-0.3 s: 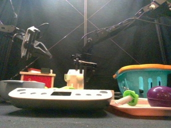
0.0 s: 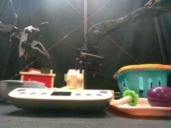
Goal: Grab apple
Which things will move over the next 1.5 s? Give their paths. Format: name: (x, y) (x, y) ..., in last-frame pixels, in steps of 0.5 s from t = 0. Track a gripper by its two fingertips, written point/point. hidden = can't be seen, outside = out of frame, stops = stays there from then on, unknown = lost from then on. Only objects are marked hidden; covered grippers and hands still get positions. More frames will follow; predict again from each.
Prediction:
left gripper: (50, 57)/(49, 59) (34, 68)/(29, 66) (29, 77)/(22, 77) (33, 81)/(24, 84)
right gripper: (94, 76)/(82, 75) (93, 50)/(88, 57) (92, 43)/(90, 53) (91, 49)/(89, 58)

